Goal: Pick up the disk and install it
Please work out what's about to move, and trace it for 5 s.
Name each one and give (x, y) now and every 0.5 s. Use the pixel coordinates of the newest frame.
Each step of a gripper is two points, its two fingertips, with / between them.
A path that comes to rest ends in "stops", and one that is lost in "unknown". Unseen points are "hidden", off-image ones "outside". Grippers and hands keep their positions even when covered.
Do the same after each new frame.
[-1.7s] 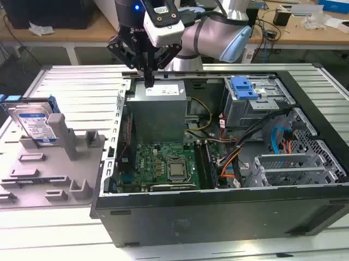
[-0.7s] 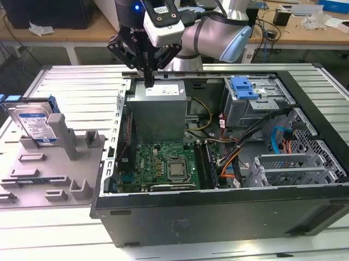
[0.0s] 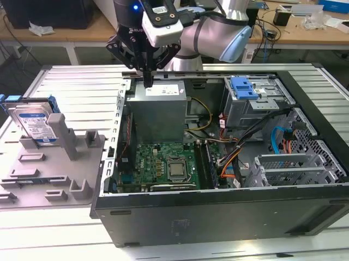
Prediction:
gripper: (149, 87)/(149, 87) (136, 88)/(135, 88) (124, 89)/(124, 89) (114, 90)/(114, 90) (107, 91)/(106, 91) (96, 92)/(96, 92) (86, 92)/(86, 92) (77, 92)/(77, 92) (70, 92)/(69, 92) (60, 92)/(60, 92) (49, 92)/(49, 92)

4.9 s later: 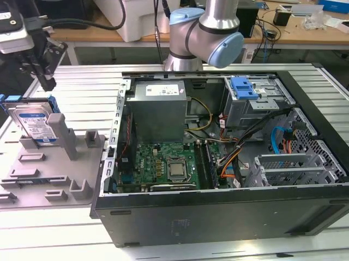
gripper: (51, 92)/(50, 92) (43, 91)/(43, 91) (32, 91)/(32, 91) (24, 90)/(24, 90) (16, 89)/(16, 89) (12, 87)/(12, 87) stops

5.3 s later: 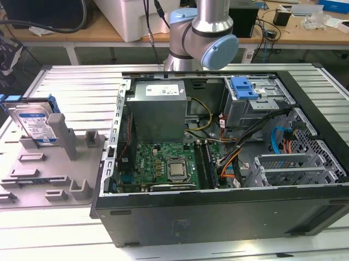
gripper: (9, 87)/(9, 87) (8, 87)/(8, 87) (8, 87)/(8, 87) (9, 87)/(7, 87) (17, 86)/outside (16, 86)/outside (16, 86)/outside (16, 86)/outside (16, 87)/outside (15, 87)/outside (15, 87)/outside

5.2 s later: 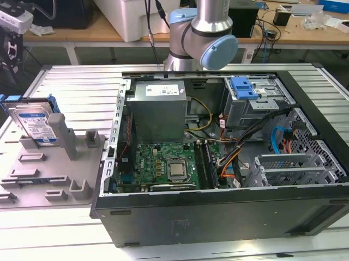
gripper: (14, 88)/(0, 95) (14, 88)/(1, 96) (14, 88)/(2, 97) (14, 88)/(2, 97) (13, 89)/(3, 97) (18, 89)/(9, 98) (18, 89)/(9, 98) (19, 87)/(10, 96) (15, 87)/(7, 96) stops

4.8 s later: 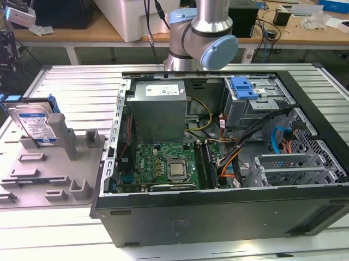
gripper: (14, 88)/(6, 97) (14, 88)/(7, 98) (14, 89)/(7, 99) (14, 91)/(8, 100) (15, 91)/(8, 101) (15, 92)/(8, 101) (14, 93)/(7, 102) (15, 95)/(8, 104) (16, 96)/(9, 105) stops

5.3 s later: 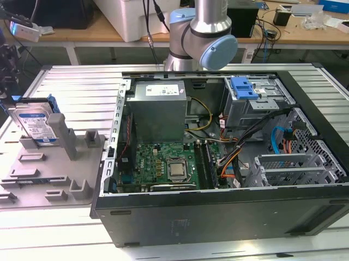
gripper: (17, 99)/(11, 108) (18, 101)/(12, 110) (19, 101)/(13, 110) (20, 102)/(14, 111) (20, 103)/(14, 112) (20, 104)/(14, 113) (21, 105)/(15, 114) (22, 107)/(17, 116) (23, 108)/(18, 118) stops

